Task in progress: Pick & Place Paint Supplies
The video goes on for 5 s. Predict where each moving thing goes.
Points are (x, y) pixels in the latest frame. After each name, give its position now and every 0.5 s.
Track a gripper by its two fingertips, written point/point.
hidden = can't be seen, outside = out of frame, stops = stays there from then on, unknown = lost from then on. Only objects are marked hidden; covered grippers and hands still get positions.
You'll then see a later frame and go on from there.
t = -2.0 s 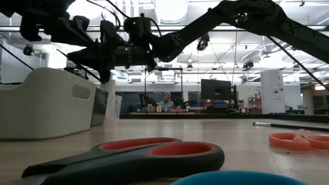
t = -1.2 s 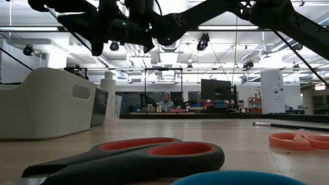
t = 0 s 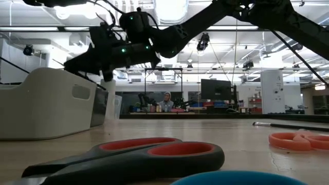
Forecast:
thin black paintbrush: (79, 75) (75, 59) (76, 62) hidden hidden hidden hidden hidden hidden hidden hidden
black paintbrush with silver ferrule: (293, 127) (293, 127) (293, 127) (293, 127) (293, 127) (293, 127) (293, 127) (293, 127) (293, 127) (293, 127) (267, 105)
robot's left gripper: (86, 4)/(84, 4) (85, 8)/(82, 9) (85, 9)/(82, 9) (85, 9)/(82, 9) (85, 9)/(82, 9) (85, 10)/(82, 10) (84, 12)/(81, 13) stops
robot's right gripper: (65, 61)/(65, 61) (61, 45)/(61, 45) (61, 47)/(61, 47) (63, 50)/(65, 52) (62, 52)/(66, 57) (98, 54)/(101, 58) (177, 63)/(180, 67) (242, 103)/(247, 105) (261, 122)/(267, 122) (258, 129)/(264, 129) (260, 129)/(260, 129)

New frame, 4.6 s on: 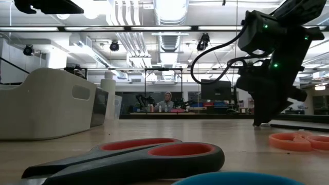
black paintbrush with silver ferrule: (293, 127) (260, 100) (228, 72) (195, 45) (179, 27) (176, 24) (176, 24) (176, 24) (172, 28) (167, 34) (161, 37)
robot's left gripper: (84, 13)/(81, 13) (84, 13)/(81, 13) (84, 13)/(81, 13) (84, 13)/(81, 13) (84, 13)/(81, 13) (84, 13)/(81, 13) (87, 10)/(84, 7) (121, 32)/(119, 31) (150, 35)/(149, 33) (163, 45)/(163, 44) (163, 44)/(163, 42)
robot's right gripper: (259, 129)/(263, 129) (260, 129)/(260, 129) (218, 86)/(218, 86) (180, 27)/(180, 27) outside (168, 5)/(169, 6) (168, 4)/(168, 4) (168, 4)/(168, 4) (168, 4)/(168, 4) (160, 12)/(160, 13) (149, 15)/(149, 15)

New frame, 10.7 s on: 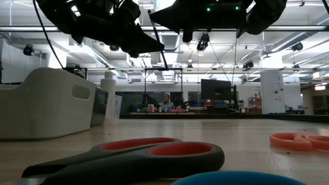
black paintbrush with silver ferrule: (158, 40) (158, 40) (158, 39) (157, 38) (146, 39) (108, 46) (78, 55) hidden hidden hidden hidden
robot's left gripper: (162, 46)/(162, 46) (162, 46)/(162, 46) (162, 46)/(162, 45) (162, 46)/(162, 46) (151, 47)/(151, 47) (106, 57)/(106, 56) (61, 70)/(61, 70) (51, 94)/(51, 93) (59, 96)/(57, 96) (61, 96)/(59, 96) (67, 90)/(65, 90)
robot's right gripper: (150, 20)/(150, 21) (151, 21)/(152, 23) (149, 17)/(154, 26) (149, 16)/(154, 26) (152, 23)/(159, 31) (159, 26)/(168, 33) stops

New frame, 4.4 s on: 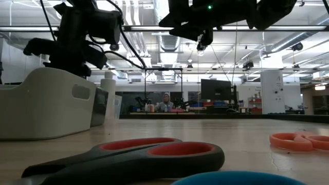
robot's left gripper: (61, 96)/(59, 96) (63, 94)/(61, 94) (103, 55)/(103, 53) (141, 15)/(141, 13) outside (110, 8)/(109, 6) (112, 7)/(111, 5) (111, 11)/(110, 10) (109, 20)/(108, 18) (111, 13)/(110, 12) (111, 13)/(110, 12)
robot's right gripper: (159, 26)/(168, 33) (159, 26)/(168, 33) (159, 26)/(168, 33) (159, 26)/(168, 33) (159, 26)/(168, 33) (158, 27)/(167, 34) (165, 13)/(171, 19) (213, 6)/(218, 17) (244, 25)/(255, 34) (258, 42)/(269, 50) (287, 24)/(295, 36)

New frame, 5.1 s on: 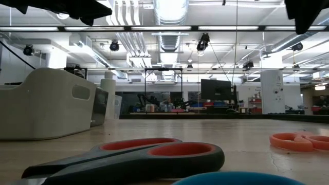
robot's left gripper: (111, 13)/(110, 12) (111, 13)/(110, 12) (108, 25)/(106, 24) (96, 46)/(94, 46) (94, 49)/(92, 49) stops
robot's right gripper: (294, 20)/(302, 33) outside outside outside outside outside outside outside outside outside outside

